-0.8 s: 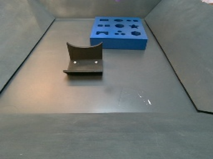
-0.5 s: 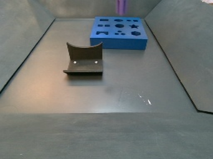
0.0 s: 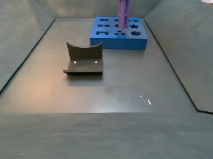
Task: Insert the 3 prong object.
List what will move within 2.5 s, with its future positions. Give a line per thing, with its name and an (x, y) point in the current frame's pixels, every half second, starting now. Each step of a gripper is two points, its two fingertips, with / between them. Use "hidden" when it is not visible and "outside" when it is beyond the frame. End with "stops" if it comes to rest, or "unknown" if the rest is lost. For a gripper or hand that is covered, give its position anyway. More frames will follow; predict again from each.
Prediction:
purple three-prong peg: (124, 7) (123, 10) (122, 11) (121, 12) (121, 15) (122, 22)
robot gripper: outside (131, 2)/(118, 2) (130, 2)/(117, 1) (128, 3)/(116, 2) (127, 6)/(116, 5) (128, 15)/(117, 13)

